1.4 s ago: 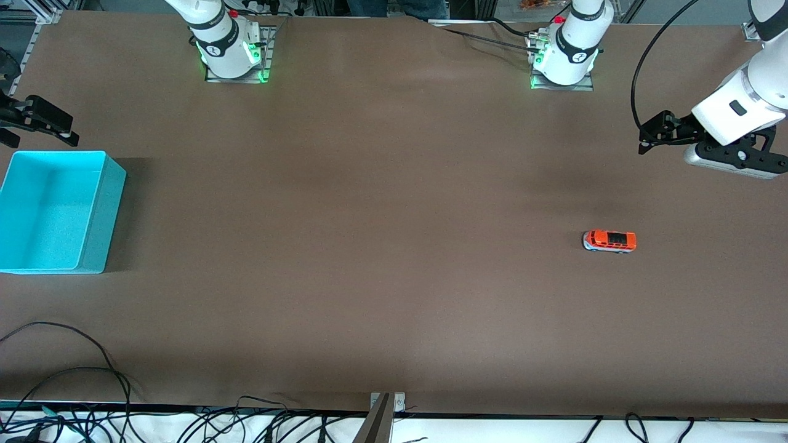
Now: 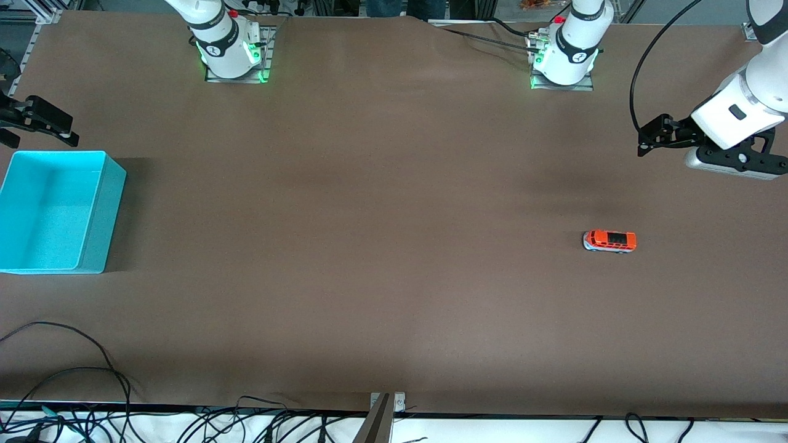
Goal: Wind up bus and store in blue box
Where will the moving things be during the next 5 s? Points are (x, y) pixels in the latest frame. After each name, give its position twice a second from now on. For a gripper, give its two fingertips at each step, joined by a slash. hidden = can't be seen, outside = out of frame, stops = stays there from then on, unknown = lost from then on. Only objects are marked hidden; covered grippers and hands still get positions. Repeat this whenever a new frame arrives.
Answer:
robot's left gripper: (642, 151)/(689, 159) (642, 151)/(689, 159) (642, 151)/(689, 159) (642, 151)/(689, 159) (642, 151)/(689, 159) (642, 151)/(689, 159) (642, 151)/(689, 159) (647, 154)/(692, 174) (667, 165)/(703, 198) (677, 188)/(701, 226) (641, 217)/(650, 254)

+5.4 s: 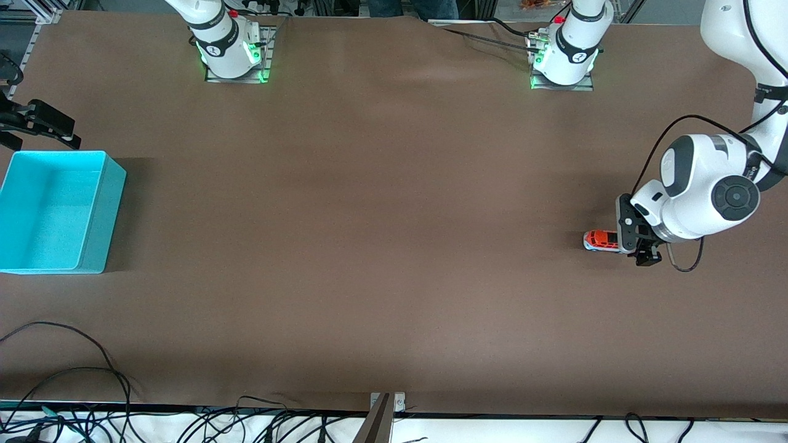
orange toy bus: (609, 241) (609, 241) (609, 241) (610, 241) (612, 240) (619, 239) (637, 237) (649, 235) (659, 233) (666, 231) (671, 230)
robot's left gripper: (630, 220)/(632, 254) (619, 223)/(619, 255) (613, 224)/(614, 255) (609, 231)/(610, 248) (611, 231)/(613, 248) (618, 230)/(620, 247) (635, 228)/(638, 245) (647, 227)/(649, 244) (659, 225)/(662, 242) (665, 224)/(668, 241) (672, 223)/(675, 240)

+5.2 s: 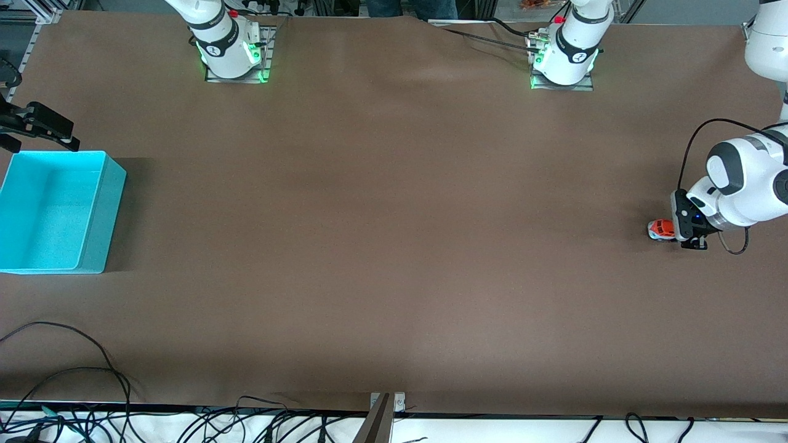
orange toy bus: (674, 230) (677, 229) (678, 229) (625, 226) (558, 223) (491, 220) (388, 215) (276, 210) (164, 205) (142, 204) (142, 204)
robot's left gripper: (673, 222)/(675, 240) (676, 222)/(679, 239) (677, 216)/(680, 238) (683, 210)/(687, 241) (708, 203)/(714, 237) (683, 197)/(694, 230) (682, 182)/(697, 218) (667, 170)/(688, 205) (660, 176)/(685, 214) (657, 186)/(696, 219) (640, 163)/(687, 177)

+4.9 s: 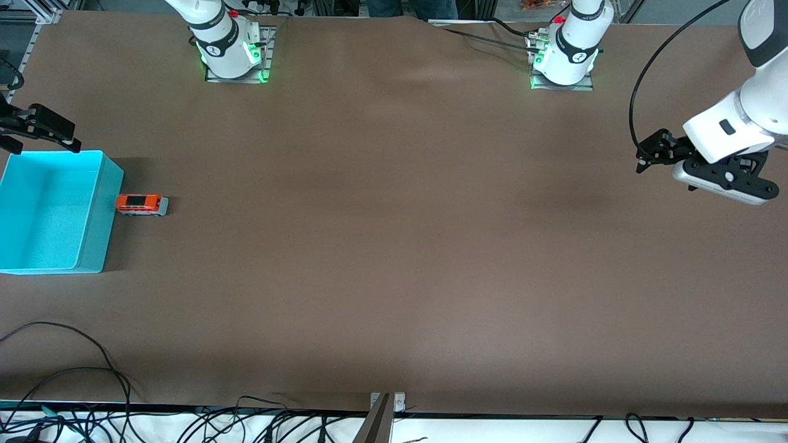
robot's left gripper: (641, 169)/(688, 185) (641, 151)/(688, 163) (649, 138)/(698, 148) (650, 140)/(699, 151) (660, 140)/(710, 150) (663, 142)/(714, 151) (674, 143)/(726, 149) stops
robot's right gripper: (23, 149)/(76, 148) (41, 153)/(91, 151) (81, 180)/(125, 177) (116, 197)/(154, 196) (142, 199)/(176, 198) (131, 193)/(164, 196) (136, 185)/(161, 202) (126, 182)/(143, 206) (127, 181)/(140, 207) (131, 187)/(141, 213) (135, 190)/(145, 215)

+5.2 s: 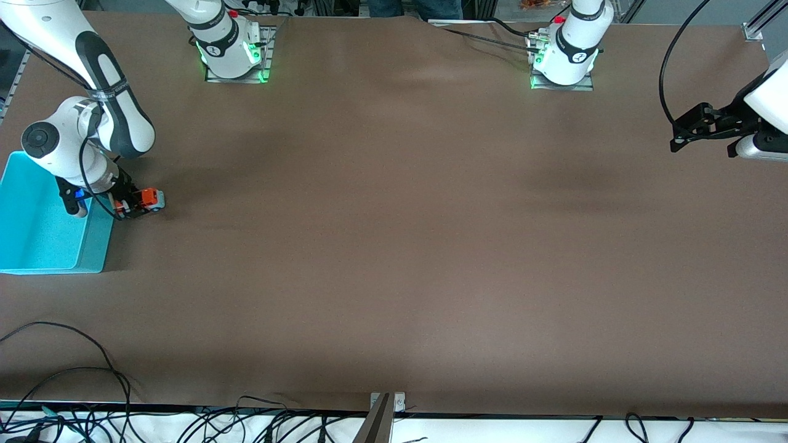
orange toy bus: (139, 203) (138, 202) (136, 199) (101, 192) (73, 183) (51, 180) (40, 188) (44, 194) (51, 198) stops
robot's right gripper: (137, 195)/(144, 213) (137, 197)/(143, 212) (139, 194)/(150, 207) (95, 189)/(112, 197) (72, 181)/(93, 186) (46, 177)/(68, 180) (28, 184)/(49, 185) (45, 194)/(64, 194) (40, 196)/(68, 197) (25, 191)/(60, 191) (9, 168)/(47, 165)

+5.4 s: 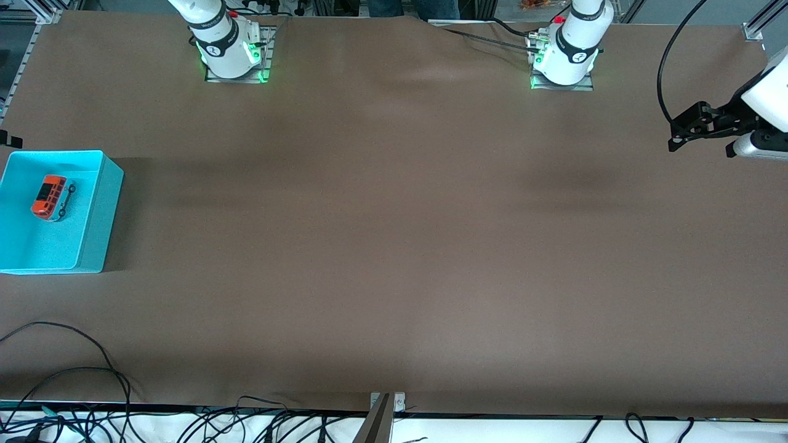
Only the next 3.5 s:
robot's right gripper: outside/(21, 144) outside/(34, 129) (16, 112)/(64, 114) (68, 119)/(116, 125) (70, 135)/(117, 139) (58, 138)/(106, 140) (55, 137)/(103, 138) (54, 131)/(102, 131)

